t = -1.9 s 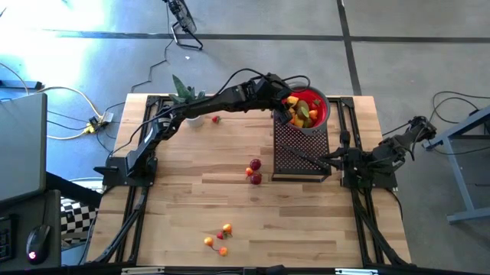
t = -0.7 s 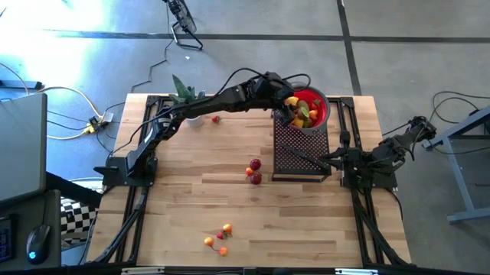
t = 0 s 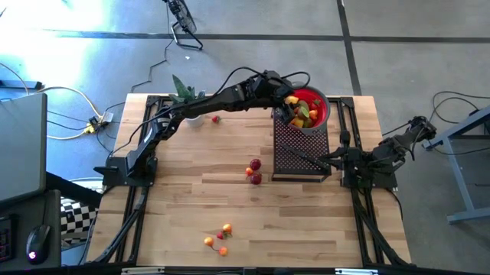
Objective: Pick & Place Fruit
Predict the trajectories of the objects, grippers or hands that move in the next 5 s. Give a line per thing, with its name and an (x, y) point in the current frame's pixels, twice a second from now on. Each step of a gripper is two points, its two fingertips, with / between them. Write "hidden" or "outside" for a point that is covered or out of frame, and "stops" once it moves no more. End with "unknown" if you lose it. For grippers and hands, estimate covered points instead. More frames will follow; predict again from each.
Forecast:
robot's left gripper: (294, 93)/(300, 104) (296, 93)/(300, 105) (296, 101)/(298, 114) (283, 114)/(284, 126) (247, 120)/(250, 134) (244, 140)/(245, 154) (244, 140)/(245, 153) (247, 144)/(249, 157) (255, 144)/(259, 155) (254, 138)/(260, 147) (253, 135)/(260, 144)
robot's right gripper: (318, 158)/(318, 158) (318, 157)/(318, 157) (318, 154)/(318, 154) (319, 154)/(319, 154) (319, 153)/(319, 153) (319, 153)/(319, 153) (319, 153)/(319, 153) (319, 153)/(319, 153) (319, 154)/(319, 154) (320, 163)/(320, 163) (321, 171)/(321, 171)

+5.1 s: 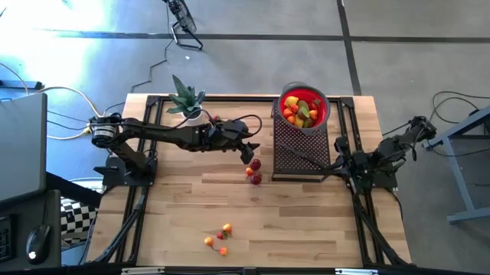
robot's left gripper: (253, 135)/(260, 145) (253, 136)/(259, 146) (254, 141)/(260, 151) (256, 145)/(263, 155) (251, 153)/(258, 162) (251, 155)/(257, 165) (252, 155)/(258, 164) (251, 153)/(260, 165) stops

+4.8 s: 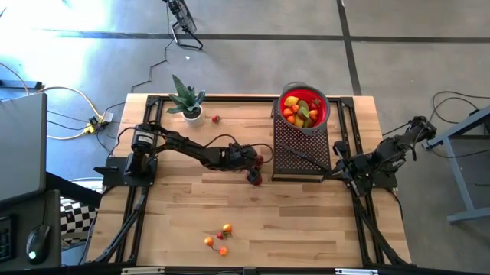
dark red plum: (258, 160) (258, 160) (258, 160) (257, 159) (256, 159) (256, 159) (258, 154) (264, 139) (273, 119) (288, 105) (301, 95)
robot's left gripper: (251, 155)/(260, 167) (254, 152)/(263, 165) (254, 153)/(263, 164) (255, 154)/(262, 163) (255, 155)/(261, 162) (255, 155)/(261, 162) (257, 151)/(263, 159) (257, 137)/(263, 146) (272, 114)/(279, 123) (292, 103)/(299, 111) (304, 90)/(311, 98)

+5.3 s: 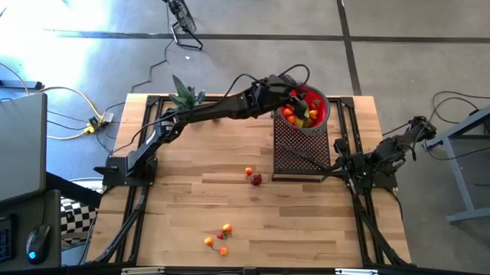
dark red plum: (301, 92) (304, 96) (305, 99) (308, 101) stops
robot's left gripper: (299, 85)/(307, 92) (302, 91)/(310, 98) (302, 93)/(310, 100) (301, 91)/(312, 102) (299, 94)/(310, 105) (303, 103)/(311, 120) (311, 126)/(316, 145) (313, 126)/(318, 145) (316, 130)/(322, 147) (307, 135)/(309, 154) (274, 130)/(276, 149)
robot's right gripper: (321, 174)/(321, 174) (321, 174)/(321, 174) (321, 174)/(321, 174) (321, 174)/(321, 174) (321, 174)/(321, 174) (321, 174)/(321, 174) (321, 174)/(321, 174) (321, 174)/(321, 174) (320, 171)/(320, 171) (319, 165)/(319, 165) (320, 154)/(320, 154)

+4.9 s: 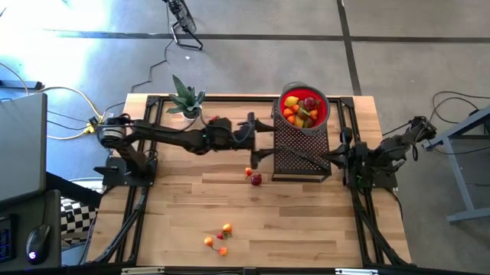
robot's left gripper: (279, 129)/(281, 148) (245, 131)/(247, 150) (235, 132)/(237, 151) (226, 127)/(229, 146) (212, 117)/(217, 136) (196, 124)/(200, 142) stops
robot's right gripper: (320, 156)/(320, 156) (309, 153)/(309, 153) (287, 158)/(287, 158) (264, 172)/(264, 172) (255, 176)/(255, 176) (253, 175)/(253, 175) (254, 180)/(254, 180) (252, 185)/(252, 185) (253, 190)/(252, 177) stops

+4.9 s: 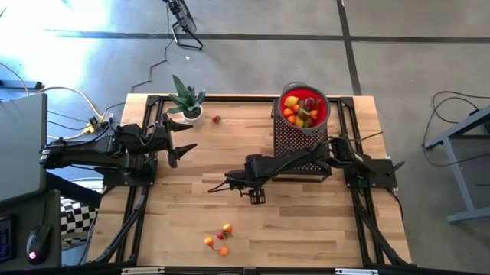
robot's right gripper: (255, 189)/(253, 175) (257, 189)/(255, 176) (255, 187)/(253, 175) (265, 187)/(261, 174) (262, 185)/(258, 173) (264, 186)/(260, 174) (265, 185)/(261, 173) (264, 184)/(261, 174) (264, 184)/(262, 175) (253, 181)/(252, 170) (260, 149)/(262, 137)

